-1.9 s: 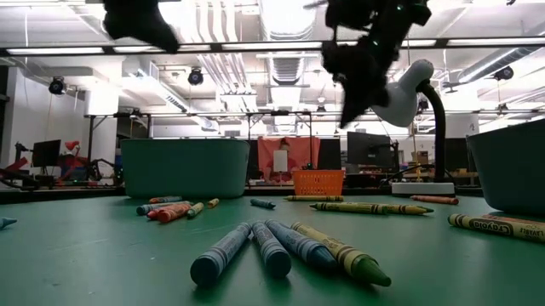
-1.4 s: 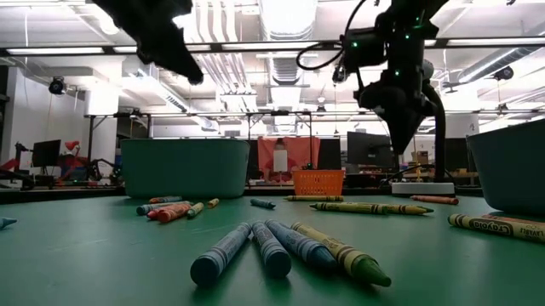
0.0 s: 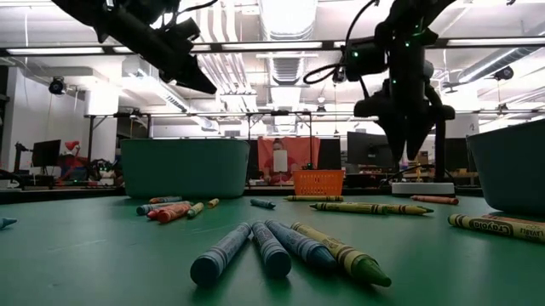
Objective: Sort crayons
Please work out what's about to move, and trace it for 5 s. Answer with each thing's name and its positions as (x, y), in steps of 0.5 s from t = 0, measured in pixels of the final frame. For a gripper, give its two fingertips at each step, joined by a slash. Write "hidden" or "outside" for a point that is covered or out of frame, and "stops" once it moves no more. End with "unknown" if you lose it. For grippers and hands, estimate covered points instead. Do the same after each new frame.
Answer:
red crayon: (423, 198) (423, 198) (423, 198) (423, 198) (421, 198) (394, 169) (322, 97) (295, 74) (285, 66) (285, 68) (209, 117)
green crayon: (341, 252) (341, 252) (341, 252) (341, 252) (345, 251) (358, 250) (370, 250) stops
robot's left gripper: (213, 92)/(214, 91) (212, 92)/(214, 91) (214, 90)/(215, 89) (216, 86)/(217, 85) (217, 84)/(219, 83) (229, 70)/(230, 66) (247, 64)/(247, 53) (271, 72)/(271, 60) (293, 70)/(293, 59) (292, 71)/(292, 69) (210, 131)/(210, 131)
robot's right gripper: (400, 159)/(411, 159) (408, 181)/(419, 180) (409, 193)/(420, 192) (414, 199)/(423, 199) (414, 200)/(415, 200) (388, 169)/(388, 169) (308, 73)/(308, 73) (284, 46)/(284, 46) (283, 46)/(283, 46) (285, 41)/(284, 47) (297, 68)/(301, 77)

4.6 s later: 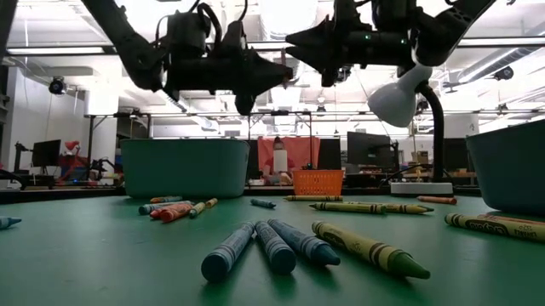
red crayon: (284, 68) (191, 129) hidden hidden hidden hidden hidden hidden hidden hidden hidden
robot's left gripper: (289, 74)/(289, 73) (188, 134)/(188, 134) (174, 145)/(176, 146) (181, 135)/(184, 136) (219, 113)/(221, 113) (239, 103)/(240, 101) (248, 92)/(249, 89) (235, 81)/(235, 78) (230, 66)/(229, 63) (206, 18)/(205, 14) (200, 12)/(199, 8)
robot's right gripper: (286, 41)/(286, 50) (296, 69)/(300, 77) (297, 74)/(301, 82) (299, 82)/(304, 91) (302, 105)/(309, 114) (318, 146)/(325, 150) (345, 157)/(350, 159) (372, 159)/(377, 160) (317, 144)/(325, 149) (265, 155)/(274, 160) (259, 195)/(269, 197)

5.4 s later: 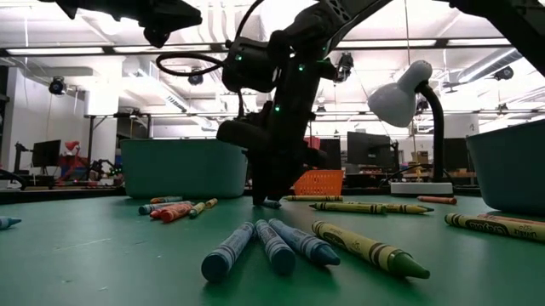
blue crayon: (267, 203) (266, 203) (259, 149) (293, 149) hidden hidden hidden hidden hidden hidden hidden
robot's left gripper: (200, 20)/(199, 16) (200, 21)/(199, 16) (200, 21)/(199, 17) (199, 20)/(198, 15) (200, 28)/(200, 24) (205, 41)/(206, 37) (185, 99)/(187, 94) (156, 143)/(160, 140) (150, 168)/(155, 167) (155, 181)/(164, 182) (155, 190)/(165, 192)
robot's right gripper: (261, 210)/(272, 210) (266, 214)/(267, 214) (256, 151)/(257, 151) (293, 140)/(293, 140) (319, 169)/(319, 169) (313, 169)/(321, 168) (303, 133)/(309, 133) (310, 111)/(314, 112) (311, 94)/(316, 97) (313, 99)/(318, 101) (313, 99)/(318, 102)

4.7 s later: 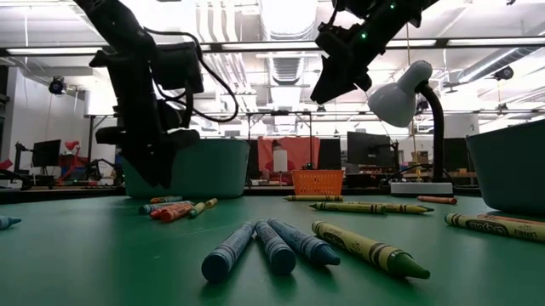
yellow crayon: (163, 200) (161, 200) (148, 182) (119, 138) (90, 93) hidden hidden hidden hidden hidden hidden
robot's left gripper: (154, 185)/(164, 186) (153, 194)/(163, 196) (152, 201)/(160, 204) (148, 185)/(148, 185) (130, 105)/(130, 105) outside outside outside outside (40, 97)/(39, 98) (77, 96)/(75, 97)
robot's right gripper: (313, 99)/(318, 102) (313, 99)/(318, 102) (313, 99)/(318, 102) (316, 104)/(320, 106) (317, 106)/(321, 109) (314, 102)/(318, 105) (311, 93)/(314, 97) (310, 85)/(312, 90) (313, 92)/(317, 99) (297, 111)/(303, 118) (305, 146)/(313, 153)

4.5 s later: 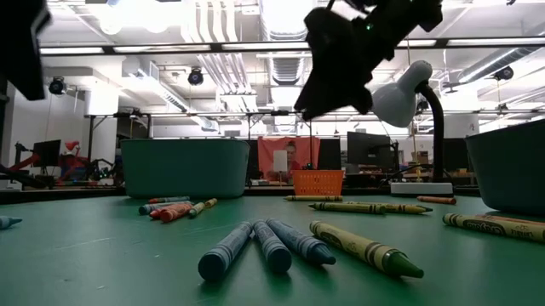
robot's left gripper: (40, 97)/(39, 98) (77, 96)/(75, 97) (97, 89)/(96, 87) (97, 84)/(95, 82) (97, 83)/(95, 80) (97, 83)/(96, 80) (100, 81)/(98, 79) (128, 107)/(128, 105) (151, 121)/(151, 120) (162, 125)/(163, 124) (162, 152)/(165, 151)
robot's right gripper: (297, 111)/(303, 118) (305, 146)/(313, 153) (282, 124)/(291, 131) (246, 135)/(252, 139) (215, 162)/(221, 164) (220, 176)/(226, 177) (261, 185)/(267, 183) (314, 159)/(316, 157) (326, 113)/(327, 113) (316, 68)/(317, 69) (312, 76)/(313, 76)

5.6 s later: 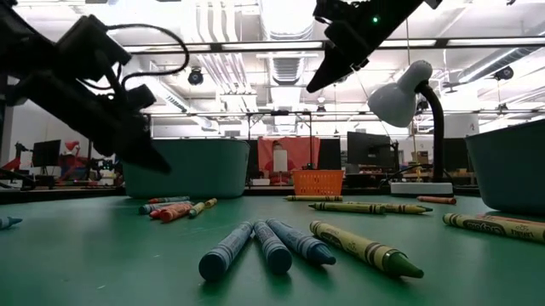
red crayon: (160, 201) (160, 201) (160, 201) (159, 200) (171, 172) (183, 144) (191, 127) hidden hidden hidden hidden
robot's left gripper: (164, 170)/(168, 171) (163, 190)/(167, 193) (159, 199)/(164, 203) (154, 201)/(154, 202) (173, 146)/(173, 146) (199, 97)/(199, 97) (187, 133)/(187, 133) (186, 139)/(186, 139) (191, 148)/(194, 146) (222, 107)/(225, 105) (251, 63)/(253, 61)
robot's right gripper: (309, 91)/(310, 91) (310, 93)/(311, 93) (310, 93)/(311, 93) (310, 93)/(311, 93) (323, 105)/(324, 105) (313, 112)/(314, 112) (318, 104)/(320, 106) (325, 110)/(328, 112) (328, 112)/(331, 113) (326, 112)/(329, 113) (306, 97)/(309, 100)

